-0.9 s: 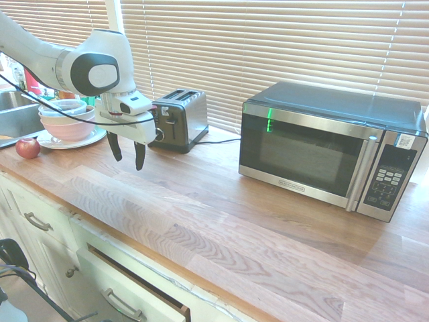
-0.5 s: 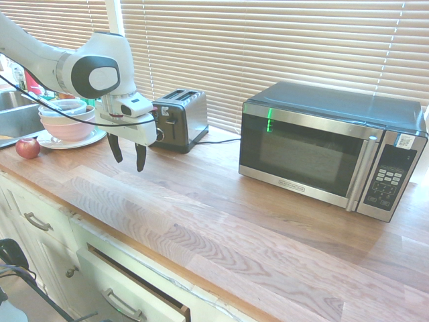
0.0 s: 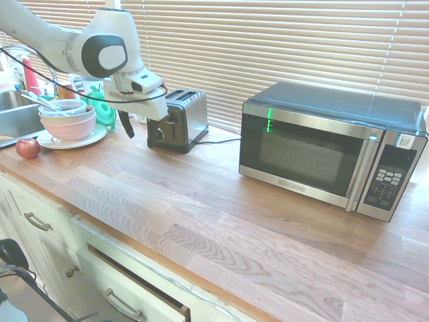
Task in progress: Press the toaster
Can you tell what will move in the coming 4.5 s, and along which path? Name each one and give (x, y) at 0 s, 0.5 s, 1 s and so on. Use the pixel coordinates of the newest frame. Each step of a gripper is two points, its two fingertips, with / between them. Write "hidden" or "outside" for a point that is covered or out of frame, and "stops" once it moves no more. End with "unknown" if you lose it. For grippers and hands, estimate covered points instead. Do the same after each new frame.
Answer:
toaster lever: (170, 122) (170, 122) (170, 122) (170, 122) (170, 122) (170, 122) (170, 122) (170, 122) (171, 126) (171, 132)
robot gripper: (132, 138)/(153, 146) (147, 120)/(168, 126) (155, 113)/(175, 119) (158, 111)/(177, 118) (159, 112)/(175, 117) (163, 113)/(171, 116) (168, 115)/(170, 115) (169, 119)/(171, 120) (170, 124)/(172, 125) (170, 130)/(172, 130)

